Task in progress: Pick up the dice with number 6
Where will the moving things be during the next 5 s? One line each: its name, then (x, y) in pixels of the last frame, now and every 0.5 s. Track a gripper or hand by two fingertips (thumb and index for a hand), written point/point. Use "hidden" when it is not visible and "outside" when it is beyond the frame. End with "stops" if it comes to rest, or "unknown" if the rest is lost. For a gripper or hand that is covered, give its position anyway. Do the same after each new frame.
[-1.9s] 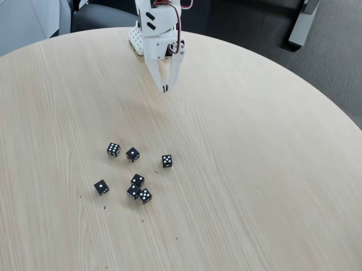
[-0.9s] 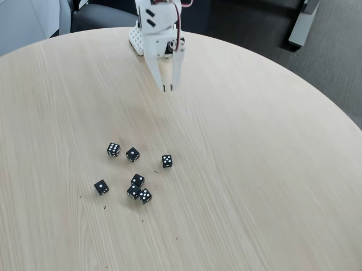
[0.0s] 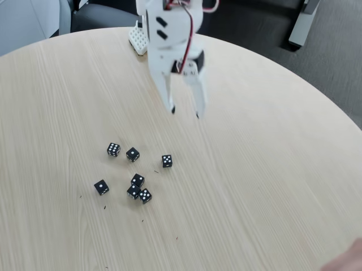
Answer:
white robot gripper: (173, 113)/(199, 119) (139, 142)/(164, 160) (98, 139)/(110, 162) (91, 141)/(94, 166) (94, 143)/(95, 168) (99, 143)/(100, 167) (106, 144)/(110, 167) (116, 146)/(124, 169) (117, 147)/(126, 170) (109, 145)/(115, 168) (106, 143)/(109, 158)
human hand: outside (326, 259)/(304, 235) (338, 238)/(321, 209) (326, 241)/(313, 209) (325, 253)/(310, 223) (330, 265)/(313, 240) outside outside (328, 267)/(317, 235) stops

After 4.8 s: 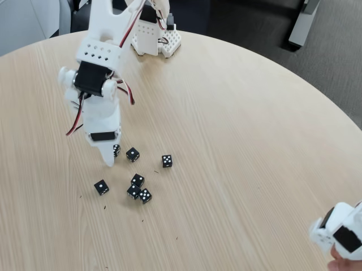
black die showing six: (114, 150) (117, 142) (117, 142) hidden hidden hidden hidden hidden (117, 85) hidden (130, 36)
white robot gripper: (106, 143)/(111, 167) (105, 142)/(107, 147) (105, 141)/(109, 152) (107, 142)/(114, 156) (109, 142)/(119, 161) (111, 142)/(123, 163) (115, 143)/(125, 159) (119, 143)/(127, 155) (116, 109)/(124, 118) outside (123, 41)/(139, 42)

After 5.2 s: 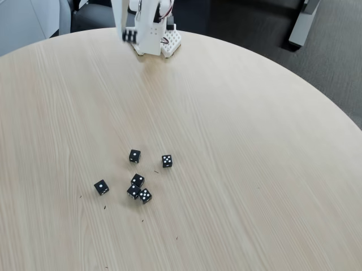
black die showing six: (130, 36) (143, 57) (156, 78) (161, 86) stops
white robot gripper: (123, 41)/(139, 42) (136, 62)/(151, 62) (149, 82)/(163, 82) (154, 91)/(168, 90) stops

